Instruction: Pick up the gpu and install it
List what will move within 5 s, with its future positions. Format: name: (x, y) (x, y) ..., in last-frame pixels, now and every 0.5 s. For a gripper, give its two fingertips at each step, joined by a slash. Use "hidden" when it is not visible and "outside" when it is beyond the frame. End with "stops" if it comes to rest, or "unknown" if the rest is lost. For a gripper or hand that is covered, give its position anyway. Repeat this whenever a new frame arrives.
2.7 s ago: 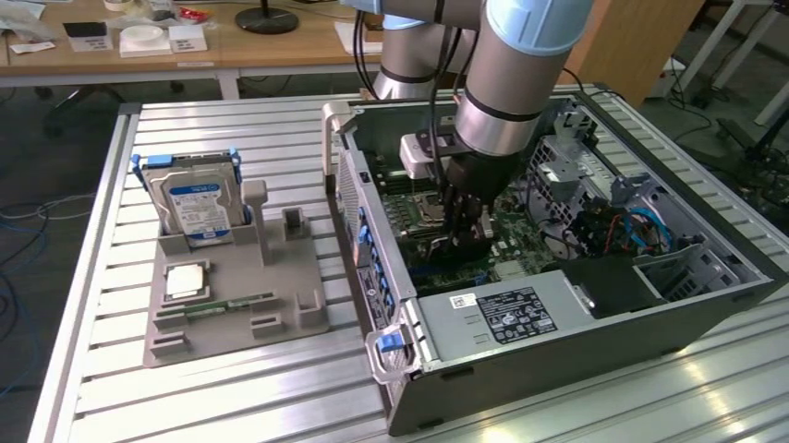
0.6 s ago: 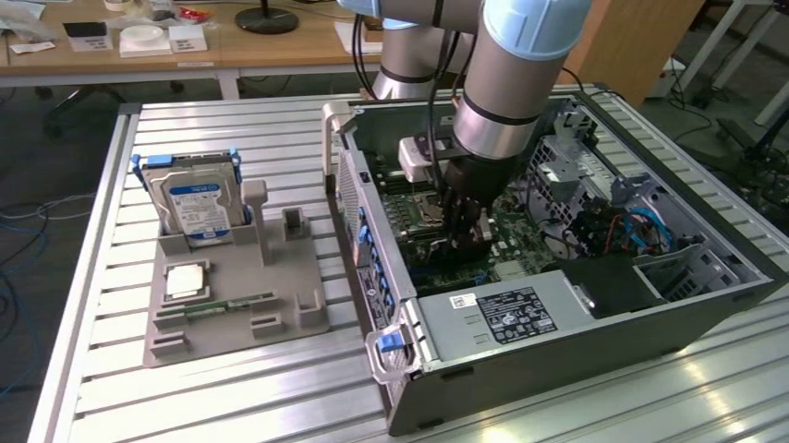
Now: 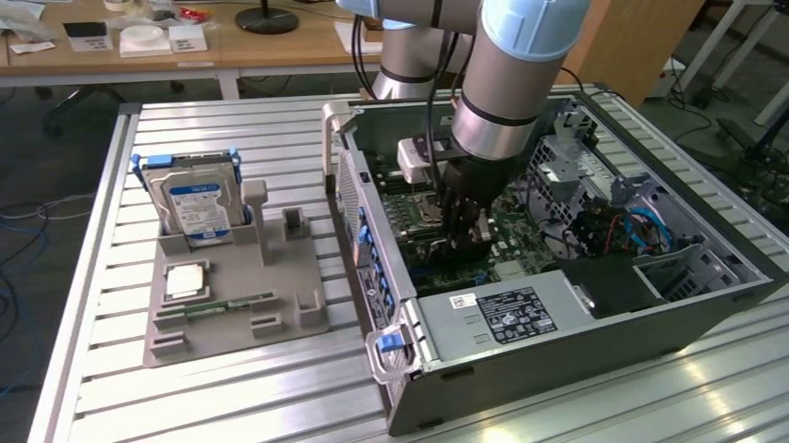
gripper: (444, 241)/(448, 251) (442, 235)/(451, 256) (441, 232)/(452, 257) (443, 226)/(454, 251) (445, 219)/(456, 244) (447, 213)/(458, 238) (449, 206)/(461, 231) (451, 201)/(463, 226) stops

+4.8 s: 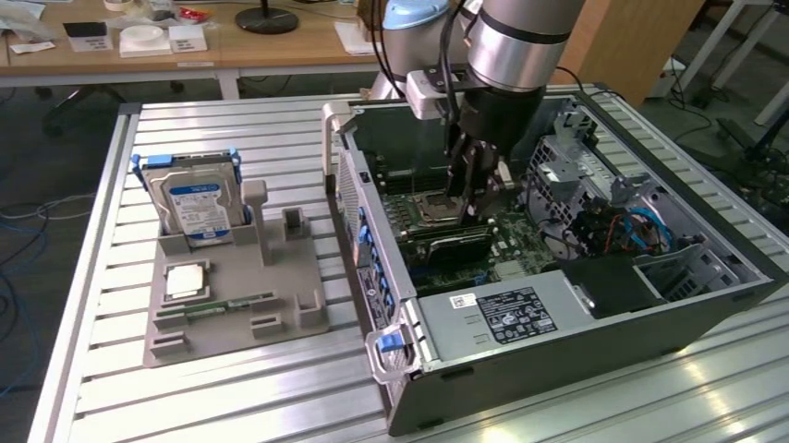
gripper: (452, 195)/(465, 221) (452, 195)/(465, 221) (453, 196)/(465, 221) (455, 203)/(461, 215) (458, 208)/(459, 210) (458, 209)/(458, 209) (460, 208)/(460, 209) (460, 208)/(460, 208) (458, 209)/(458, 210) (457, 214)/(457, 214) (457, 216)/(457, 216)

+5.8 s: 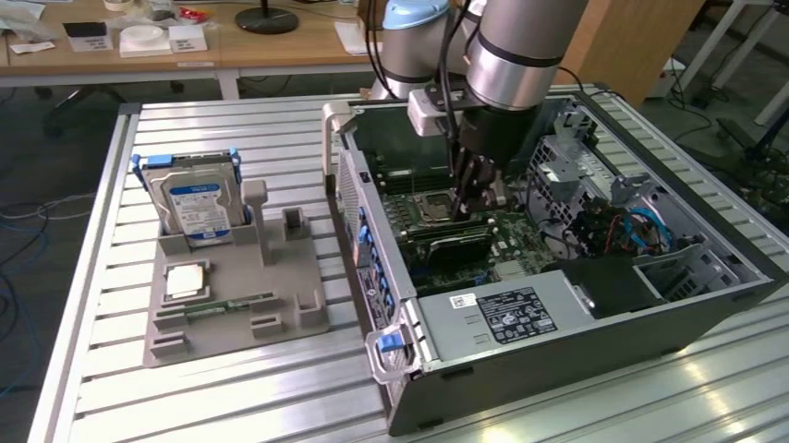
gripper: (457, 218)/(458, 218) (456, 221)/(457, 221) (456, 220)/(456, 221) (455, 224)/(455, 224) (454, 224)/(455, 224) (454, 224)/(454, 225) (452, 227)/(453, 227) stops

